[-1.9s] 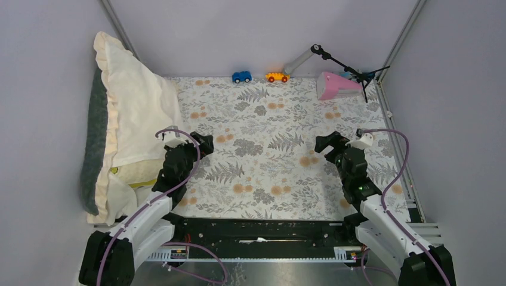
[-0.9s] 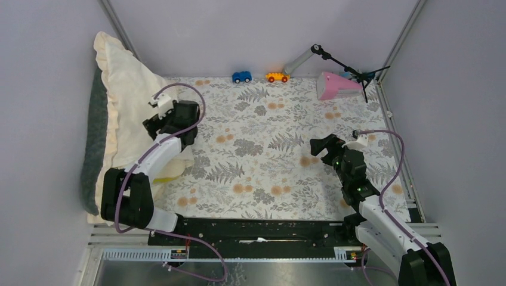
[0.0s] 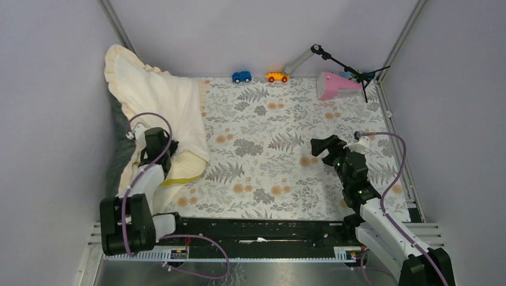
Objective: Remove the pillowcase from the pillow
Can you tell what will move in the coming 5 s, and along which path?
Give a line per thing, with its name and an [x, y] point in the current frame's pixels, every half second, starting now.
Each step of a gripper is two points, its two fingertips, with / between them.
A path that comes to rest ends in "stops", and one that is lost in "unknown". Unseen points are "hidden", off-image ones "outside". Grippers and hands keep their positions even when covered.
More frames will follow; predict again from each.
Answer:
cream pillow with yellow trim: [160, 130] [228, 137] [229, 137] [229, 137] [229, 135] [224, 148] stops
cream and grey ruffled pillowcase: [153, 131] [222, 142] [222, 142] [222, 142] [221, 142] [224, 159] stops
robot's left gripper: [173, 141]/[174, 141] [218, 114]/[229, 101] [188, 138]/[206, 124] [184, 165]/[199, 152] [212, 161]/[213, 161] [247, 178]/[263, 179] [226, 162]/[247, 161] [233, 145]/[256, 147] [254, 146]/[272, 149] [257, 156]/[265, 158] [247, 160]/[247, 160]
robot's right gripper: [312, 139]/[328, 146] [311, 140]/[327, 147] [291, 147]/[306, 151] [264, 156]/[278, 156] [259, 143]/[262, 144] [252, 107]/[265, 108] [285, 127]/[305, 128] [290, 153]/[310, 155] [285, 151]/[301, 154] [280, 157]/[289, 159] [286, 156]/[286, 156]

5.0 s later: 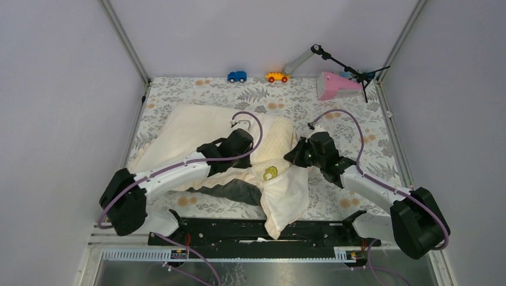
cream pillow with yellow trim: [224, 149] [230, 147] [237, 148] [238, 149] [238, 149] [238, 149] [239, 147] [260, 129] [261, 126] stops
cream and grey ruffled pillowcase: [222, 160] [224, 161] [236, 162] [236, 162] [236, 162] [236, 162] [237, 161] [251, 145] [254, 141] stops
robot's left gripper: [249, 161]/[249, 161] [209, 152]/[209, 152] [230, 157]/[245, 159] [277, 181]/[296, 197] [272, 205]/[279, 215] [261, 190]/[279, 200] [271, 197]/[272, 198] [249, 178]/[249, 178] [272, 194]/[291, 203] [267, 194]/[289, 194] [277, 182]/[282, 181]
robot's right gripper: [286, 156]/[286, 156] [302, 140]/[302, 140] [296, 144]/[296, 144] [292, 141]/[292, 141] [293, 141]/[293, 141] [295, 140]/[295, 140] [297, 139]/[297, 139] [311, 123]/[311, 123] [302, 120]/[302, 120] stops

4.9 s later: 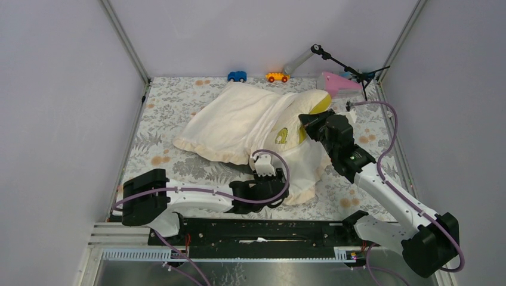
cream pillow with yellow trim: [262, 126] [272, 122] [277, 133] [279, 147] [280, 149] [280, 149] [277, 153] [274, 156] [274, 156] [274, 157] [281, 158]
cream and grey ruffled pillowcase: [254, 140] [251, 132] [252, 133] [254, 138] [255, 139] [248, 141] [237, 144] [232, 147] [230, 147] [228, 147] [237, 154]
robot's left gripper: [276, 184]/[287, 183] [259, 187]/[260, 187] [220, 164]/[222, 163] [220, 158]/[239, 155] [257, 155]/[276, 158] [255, 150]/[256, 150] [206, 140]/[206, 139] [206, 146]/[213, 143] [218, 144]/[237, 143] [218, 155]/[234, 153] [218, 152]/[219, 152]
robot's right gripper: [301, 116]/[301, 116] [314, 100]/[314, 100] [336, 118]/[336, 118] [305, 127]/[326, 128] [308, 155]/[331, 161] [321, 161]/[321, 161] [327, 152]/[335, 156] [292, 145]/[307, 142] [261, 173]/[279, 161] [269, 170]/[278, 163] [295, 159]/[295, 159]

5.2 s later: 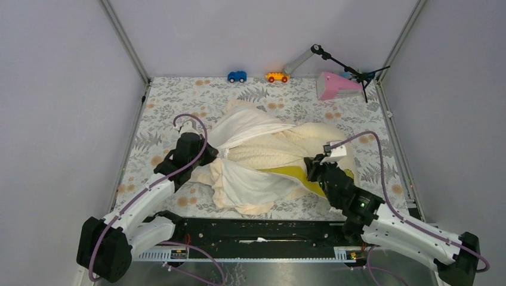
cream pillow with yellow trim: [285, 157] [290, 158] [294, 160] [290, 160] [280, 165] [281, 165] [295, 154] [333, 152] [343, 147] [323, 137] [268, 123]
cream and grey ruffled pillowcase: [244, 160] [241, 163] [239, 167] [236, 163] [227, 156] [227, 156] [236, 156] [236, 156] [226, 150] [214, 143] [202, 135]
robot's left gripper: [215, 151]/[215, 150] [207, 154]/[207, 154] [199, 157]/[200, 157] [200, 147]/[201, 146] [216, 148]/[216, 148] [209, 148]/[209, 147] [197, 145]/[197, 145] [174, 155]/[174, 155] [176, 143]/[177, 142] [168, 86]/[168, 85] [179, 87]/[193, 69]
robot's right gripper: [307, 157]/[307, 157] [320, 159]/[320, 159] [326, 161]/[326, 161] [311, 157]/[319, 157] [252, 160]/[270, 148] [260, 165]/[260, 165] [297, 152]/[297, 152] [331, 149]/[331, 149] [347, 147]/[347, 147] [312, 121]/[312, 121] [262, 99]/[284, 97]

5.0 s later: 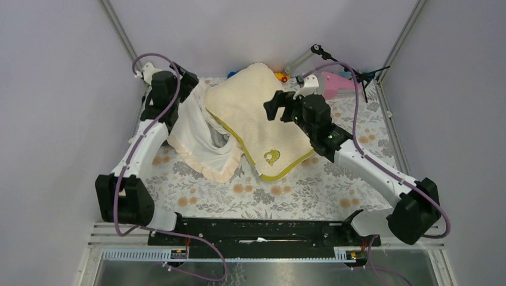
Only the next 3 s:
robot's left gripper: [180, 92]/[194, 74] [179, 120]/[197, 108] [171, 136]/[192, 126] [170, 138]/[192, 131] [170, 140]/[192, 134] [176, 139]/[196, 136] [177, 138]/[199, 136]
robot's right gripper: [265, 103]/[287, 101] [311, 111]/[334, 116] [326, 128]/[348, 133] [331, 131]/[354, 134] [332, 135]/[354, 138] stops

